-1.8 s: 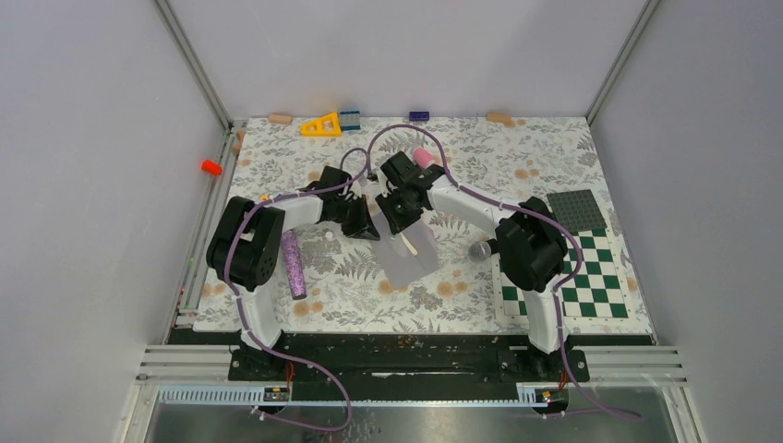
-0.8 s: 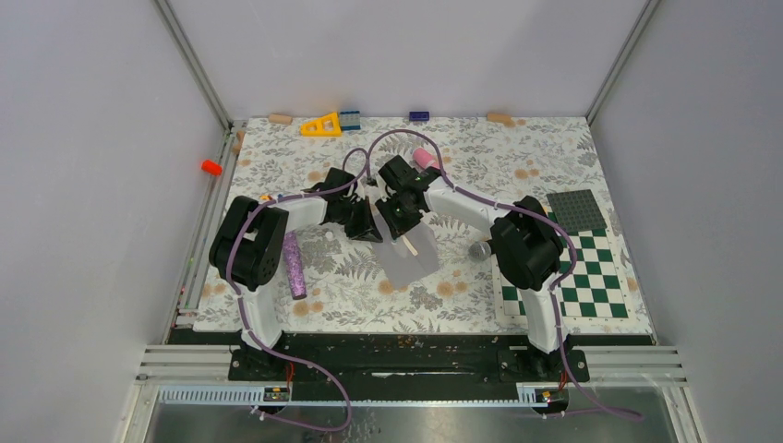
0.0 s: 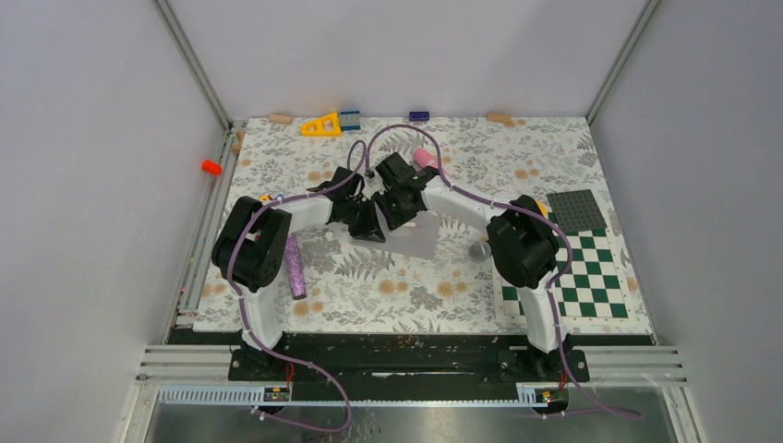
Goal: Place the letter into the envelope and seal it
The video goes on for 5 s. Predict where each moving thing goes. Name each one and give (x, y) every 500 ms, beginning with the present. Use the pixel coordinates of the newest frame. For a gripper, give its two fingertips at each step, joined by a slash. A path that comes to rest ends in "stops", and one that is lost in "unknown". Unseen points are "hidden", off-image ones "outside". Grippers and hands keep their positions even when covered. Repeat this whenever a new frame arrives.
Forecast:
robot's left gripper: (385, 241)/(385, 240) (385, 241)/(385, 241) (386, 240)/(386, 240) (386, 240)/(386, 240) (386, 240)/(386, 240) (386, 240)/(386, 240) (386, 240)/(386, 240) (386, 239)/(387, 239) (375, 223)/(375, 223) stops
robot's right gripper: (391, 228)/(397, 224) (390, 227)/(396, 224) (400, 230)/(405, 226) (400, 232)/(405, 228) (397, 236)/(402, 232) (403, 238)/(408, 233) (415, 242)/(419, 237) (420, 233)/(425, 229) (394, 215)/(400, 212) (385, 223)/(391, 221) (387, 225)/(393, 223)

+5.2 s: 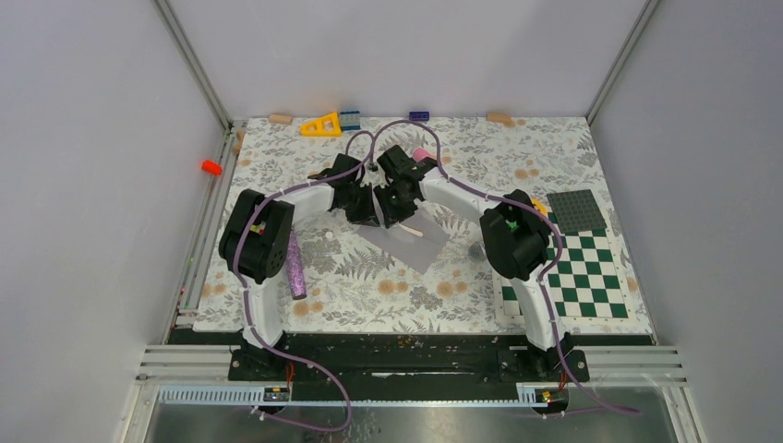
lavender envelope: (406, 235) (406, 235) (406, 235) (407, 234) (407, 230) (407, 222) (407, 219) (407, 221) (407, 222) (407, 220) (406, 214)
green and white glue stick: hidden hidden (402, 228) (402, 226) (404, 226) (402, 219) (404, 216) (415, 218) (414, 220) (407, 218) (398, 214)
robot's right gripper: (388, 226)/(394, 224) (393, 230)/(398, 227) (400, 233)/(405, 230) (394, 232)/(401, 230) (399, 233)/(406, 231) (395, 224)/(401, 224) (394, 222)/(401, 221) (412, 221)/(418, 220) (408, 229)/(414, 228) (399, 225)/(405, 224) (390, 219)/(396, 218)

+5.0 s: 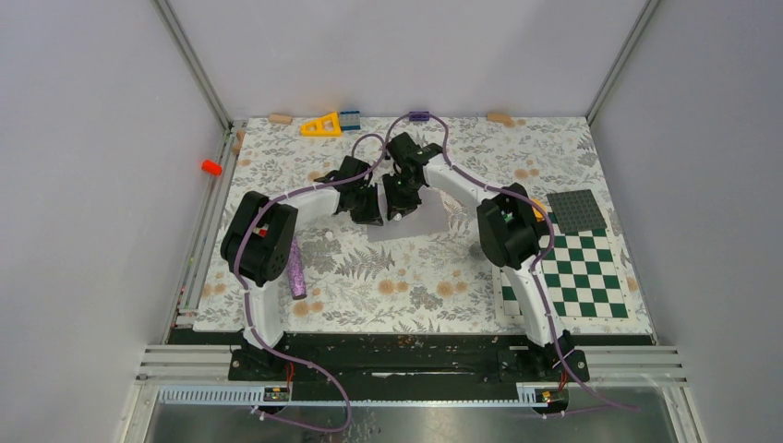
green and white glue stick: (398, 214) hidden hidden hidden hidden hidden hidden (477, 217) stops
robot's left gripper: (382, 223)/(382, 223) (378, 217)/(378, 217) (395, 222)/(395, 222) (391, 241)/(391, 241) (385, 244)/(386, 244) (381, 247)/(382, 247) (375, 243)/(375, 243) (361, 237)/(361, 237) (361, 221)/(361, 221) (382, 247)/(382, 247) (372, 239)/(372, 239)
robot's right gripper: (390, 219)/(396, 218) (421, 206)/(428, 204) (462, 214)/(468, 210) (458, 209)/(463, 205) (454, 219)/(459, 214) (455, 225)/(465, 215) (458, 227)/(469, 216) (442, 192)/(455, 187) (422, 187)/(434, 187) (417, 188)/(429, 190) (416, 182)/(428, 185)

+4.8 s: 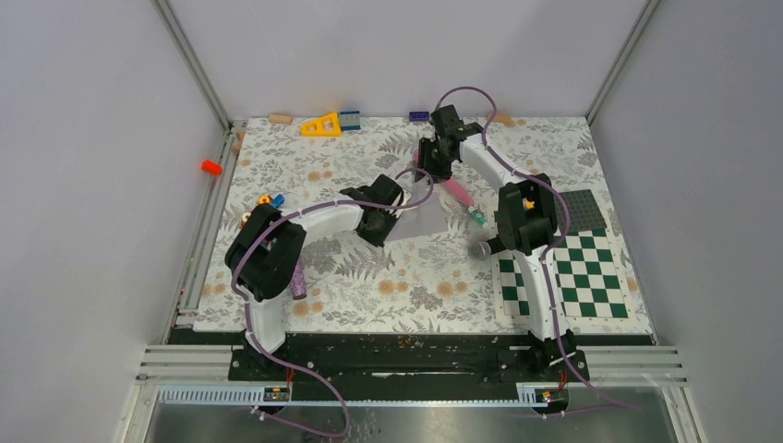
lavender envelope: (405, 215) (411, 218) (409, 222) (399, 228) (404, 230) (403, 232) stops
robot's left gripper: (376, 244)/(377, 244) (360, 224)/(360, 224) (360, 212)/(361, 212) (363, 219)/(364, 219) (369, 221)/(369, 222) (369, 222)/(370, 222) (372, 223)/(372, 223) (372, 223)/(372, 223) (373, 224)/(374, 224) (374, 225)/(379, 227) (393, 215)/(393, 215)
robot's right gripper: (416, 181)/(428, 183) (418, 188)/(430, 191) (422, 206)/(436, 209) (415, 217)/(427, 222) (413, 214)/(424, 220) (408, 210)/(418, 215) (402, 217)/(411, 223) (402, 225)/(404, 227) (401, 226)/(401, 226) stops

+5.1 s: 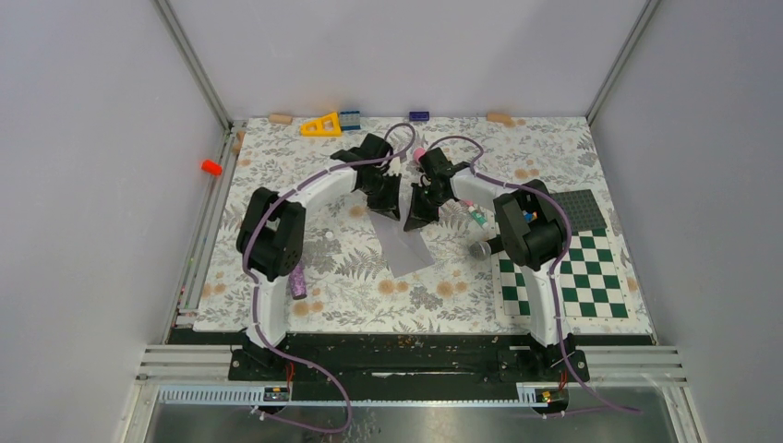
robot's right gripper: (406, 230)/(406, 230) (406, 230)/(406, 230) (407, 233)/(407, 233) (430, 237)/(430, 237) (427, 222)/(427, 222) (414, 236)/(414, 236) (408, 242)/(408, 242) (403, 234)/(403, 234) stops

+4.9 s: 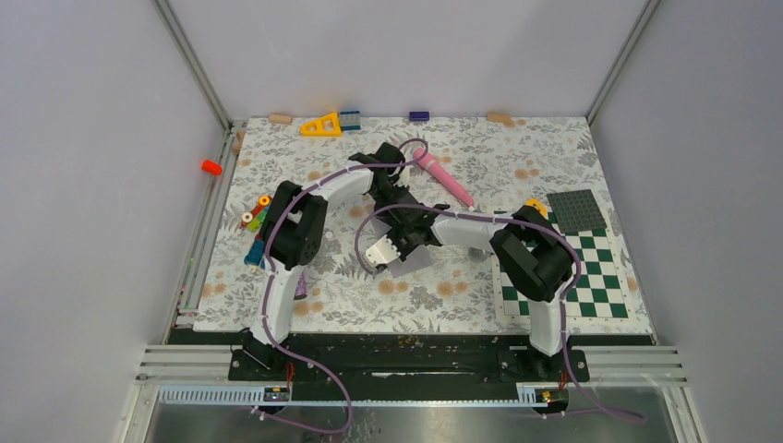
robot's left gripper: (401, 230)/(402, 230) (401, 230)/(402, 230) (401, 230)/(402, 230) (401, 230)/(402, 230) (400, 228)/(400, 229) (400, 230)/(401, 230) (400, 230)/(401, 230) (398, 225)/(398, 225) (399, 213)/(399, 213) (395, 222)/(395, 222) (398, 227)/(398, 227)
robot's right gripper: (401, 237)/(401, 237) (406, 244)/(406, 244) (411, 250)/(411, 250) (401, 242)/(401, 242) (398, 237)/(398, 237) (407, 243)/(407, 243) stops

